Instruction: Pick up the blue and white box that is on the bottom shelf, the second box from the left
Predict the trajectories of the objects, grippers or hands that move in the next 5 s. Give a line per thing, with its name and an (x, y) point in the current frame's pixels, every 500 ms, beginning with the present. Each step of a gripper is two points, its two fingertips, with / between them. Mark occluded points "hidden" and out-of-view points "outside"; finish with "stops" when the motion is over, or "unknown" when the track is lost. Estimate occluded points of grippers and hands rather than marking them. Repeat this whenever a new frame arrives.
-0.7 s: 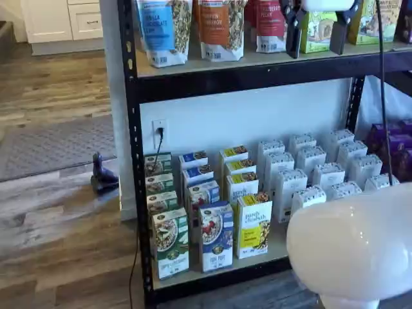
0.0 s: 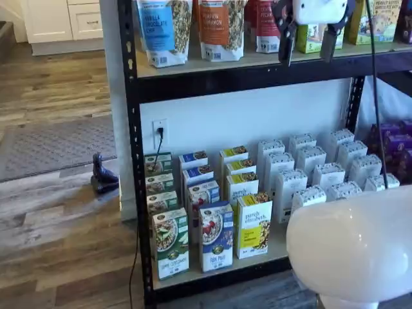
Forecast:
robot gripper: (286, 65)/(326, 62) (276, 96)/(313, 92) (265, 128)/(301, 123) (254, 153)/(287, 147) (242, 176)/(274, 170) (238, 191)/(269, 185) (235, 203)/(266, 197) (233, 215)/(263, 209) (227, 222)/(255, 216) (219, 222)/(247, 216) (214, 220)/(241, 213)

